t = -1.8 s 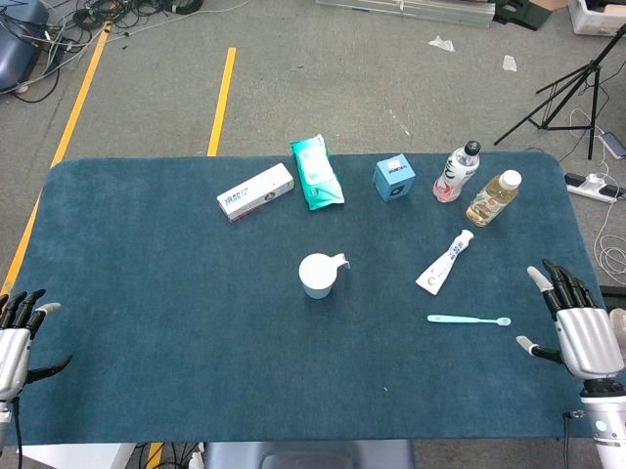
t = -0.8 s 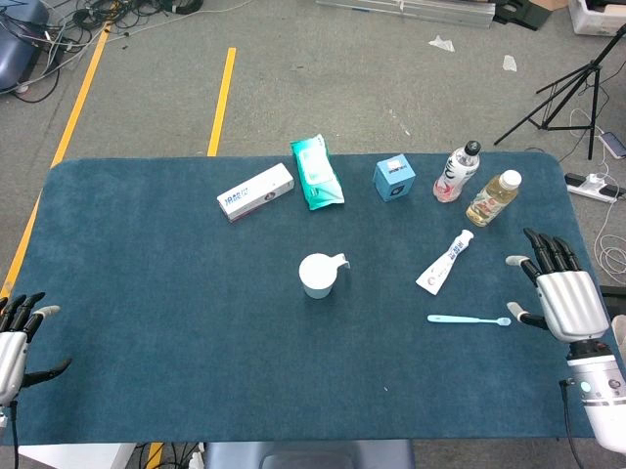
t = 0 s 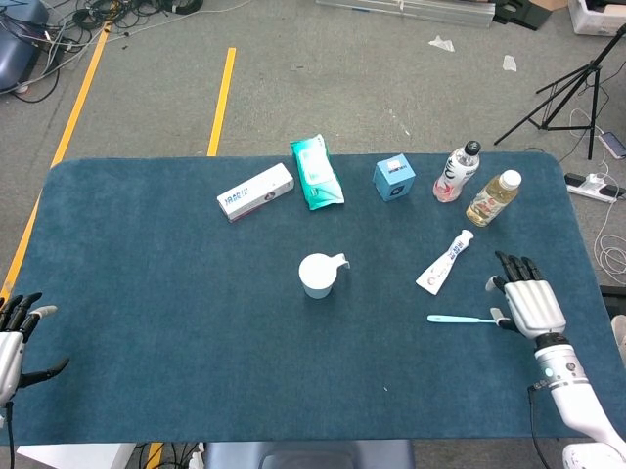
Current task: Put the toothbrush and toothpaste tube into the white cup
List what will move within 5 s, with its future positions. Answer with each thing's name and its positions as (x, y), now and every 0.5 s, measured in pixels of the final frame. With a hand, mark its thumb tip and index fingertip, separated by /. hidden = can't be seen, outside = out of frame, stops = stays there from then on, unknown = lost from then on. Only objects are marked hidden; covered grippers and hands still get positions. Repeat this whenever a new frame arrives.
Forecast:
right robot hand: (492, 309)/(487, 288) (487, 318)/(483, 299) (478, 325)/(474, 309) (468, 333)/(461, 306) (469, 340)/(458, 297) (459, 332)/(456, 309) (455, 328)/(453, 309) (453, 326)/(450, 310) (452, 327)/(449, 313) stops

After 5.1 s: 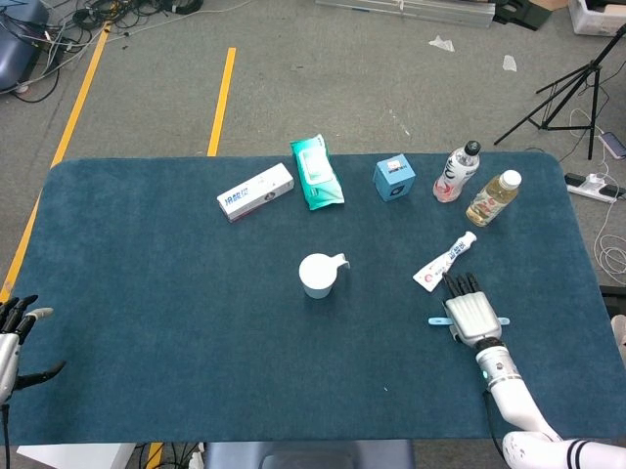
light blue toothbrush: (468, 321) (466, 320) (438, 309) (384, 293) (340, 289) (315, 276) (302, 270) (304, 269) (308, 269) (310, 274) (309, 278)
left robot hand: (66, 362)/(53, 311) (66, 362)/(53, 311) (65, 362)/(52, 311) (63, 362)/(50, 311) (61, 362)/(47, 311) stops
right robot hand: (451, 325)/(450, 317) (449, 325)/(448, 317) (421, 316)/(419, 306) (366, 303)/(364, 293) (324, 298)/(322, 288) (299, 285)/(296, 274) (286, 278)/(282, 267) (291, 275)/(287, 263) (298, 272)/(294, 260) (310, 272)/(300, 239) (347, 262)/(329, 212)

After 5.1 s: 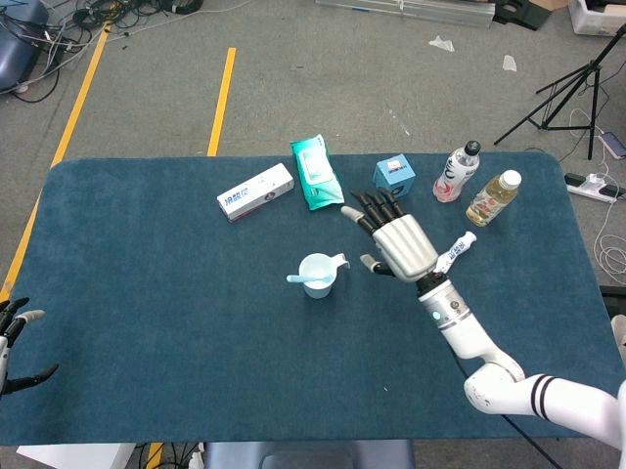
white toothpaste tube: (443, 263) (443, 263) (443, 263) (443, 263) (443, 263) (442, 265) (437, 273) (432, 274) (429, 270) (434, 258) (421, 250)
right robot hand: (362, 257)/(342, 209) (468, 244)/(458, 192) (475, 248)/(468, 219) (460, 252)/(452, 232) (454, 261)/(445, 243) (452, 265)/(444, 249) (449, 276)/(442, 260) (449, 278)/(444, 263) (447, 272)/(443, 258) (442, 263)/(441, 248) (425, 256)/(424, 239)

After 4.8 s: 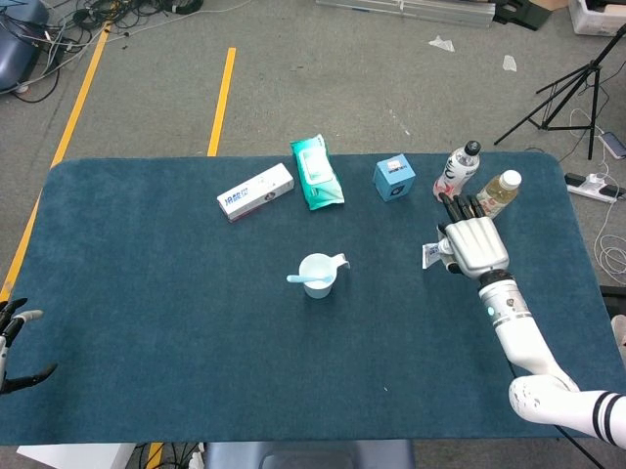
white toothpaste tube: (438, 251) (400, 250) (364, 255) (342, 257) (336, 259) (333, 262) (329, 267) (320, 270) stops
right robot hand: (442, 257)/(441, 240) (406, 255)/(404, 238) (370, 261)/(367, 243) (347, 262)/(343, 245) (339, 263)/(335, 245) (336, 265)/(331, 246) (331, 269)/(325, 250) (323, 276)/(314, 254) (319, 278)/(303, 247) (324, 278)/(301, 235) (369, 274)/(347, 219)

